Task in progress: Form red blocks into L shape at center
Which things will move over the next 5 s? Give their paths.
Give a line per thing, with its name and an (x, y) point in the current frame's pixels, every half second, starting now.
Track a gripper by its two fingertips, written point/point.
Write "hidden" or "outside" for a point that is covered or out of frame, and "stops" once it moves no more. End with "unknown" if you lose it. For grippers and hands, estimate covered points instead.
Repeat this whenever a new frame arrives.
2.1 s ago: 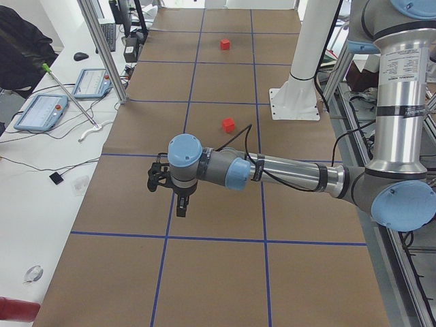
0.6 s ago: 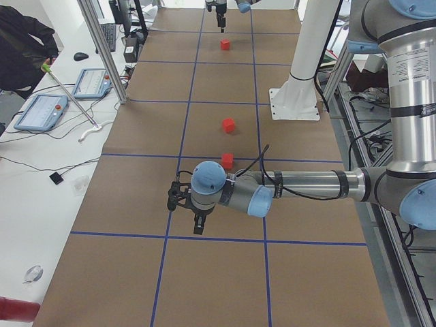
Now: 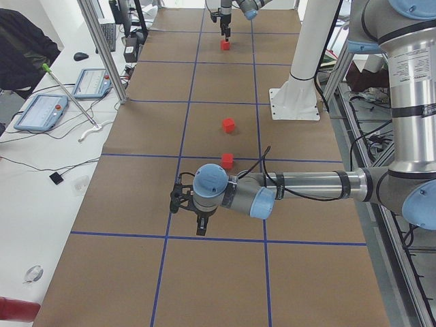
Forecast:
red cube: (225, 44) (225, 44) (223, 49) (219, 64) (215, 78) (218, 86) (221, 94) (223, 100) stops
robot's left gripper: (201, 228)/(204, 204) (201, 228)/(204, 204) (201, 228)/(204, 204) (200, 228)/(204, 203) (199, 226)/(203, 202) (198, 226)/(202, 202) (198, 226)/(202, 202) (198, 226)/(202, 202) (198, 225)/(202, 201) (199, 223)/(202, 199) (200, 187)/(197, 166)
robot's right gripper: (226, 42)/(223, 37) (227, 46)/(223, 41) (226, 46)/(224, 43) (216, 53)/(215, 50) (214, 81)/(215, 77) (218, 99)/(219, 94) (221, 101)/(223, 97) (223, 102)/(224, 97) (224, 102)/(225, 97) (224, 102)/(225, 96) (227, 94)/(228, 85)

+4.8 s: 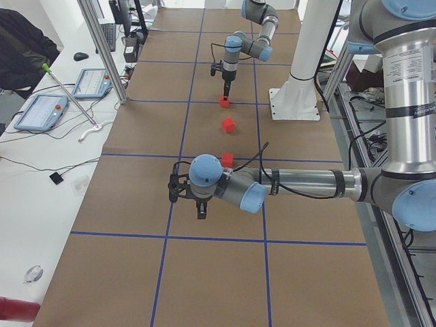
red cube: (228, 125) (228, 125) (228, 125) (228, 125) (228, 125) (225, 122) (223, 117) (218, 111) (210, 104) (210, 100) (211, 99)
robot's left gripper: (201, 210)/(201, 187) (205, 162)/(199, 143) (219, 139)/(212, 123) (231, 125)/(222, 114) (233, 127)/(225, 117) (232, 131)/(225, 121) (230, 128)/(225, 122) (217, 116)/(216, 110) (208, 108)/(208, 101) (208, 102)/(208, 96) (210, 102)/(211, 96)
robot's right gripper: (225, 100)/(226, 92) (225, 84)/(226, 76) (215, 69)/(215, 62) (209, 65)/(209, 57) stops

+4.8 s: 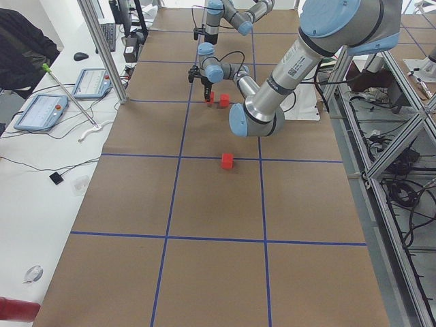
red cube: (210, 99) (212, 99) (214, 99) (216, 99) stops
robot's left gripper: (208, 102)/(210, 96) (211, 103)/(213, 97) (213, 103)/(214, 97) (215, 103)/(216, 97) (216, 104)/(217, 98) (217, 104)/(218, 99) (218, 104)/(219, 99) (218, 104)/(219, 99) (218, 103)/(219, 94) (225, 117)/(227, 106) (229, 146)/(231, 133)

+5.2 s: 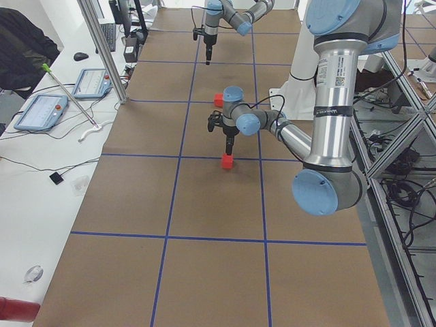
red cube: (227, 161) (227, 161) (227, 161) (227, 161) (223, 149) (217, 132) (210, 118) (211, 109) (214, 106) stops
robot's left gripper: (229, 155)/(231, 142) (228, 163)/(231, 150) (227, 165)/(231, 152) (226, 166)/(229, 154) (225, 158)/(227, 151) (218, 136)/(216, 128) (212, 120)/(205, 115) (217, 112)/(208, 111) (220, 106)/(211, 105) stops

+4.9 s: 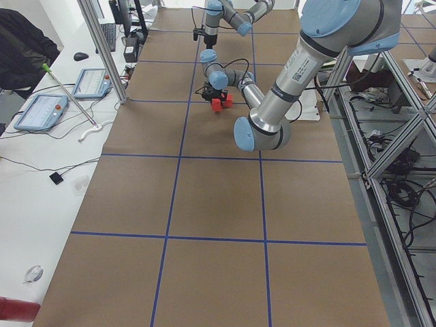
robot's left gripper: (222, 106)/(213, 105) (222, 106)/(213, 106) (223, 106)/(214, 106) (223, 106)/(215, 105) (225, 105)/(214, 105) (227, 104)/(212, 103) (235, 116)/(220, 113) (235, 142)/(221, 134) (222, 179)/(213, 164) (207, 215)/(203, 195) (204, 210)/(202, 189)
robot's right gripper: (208, 65)/(207, 57) (208, 65)/(208, 57) (208, 65)/(208, 57) (208, 65)/(208, 57) (208, 65)/(208, 57) (208, 65)/(208, 57) (208, 65)/(208, 57) (207, 60)/(207, 53) (207, 42)/(207, 36) (207, 25)/(206, 20) (207, 20)/(206, 16)

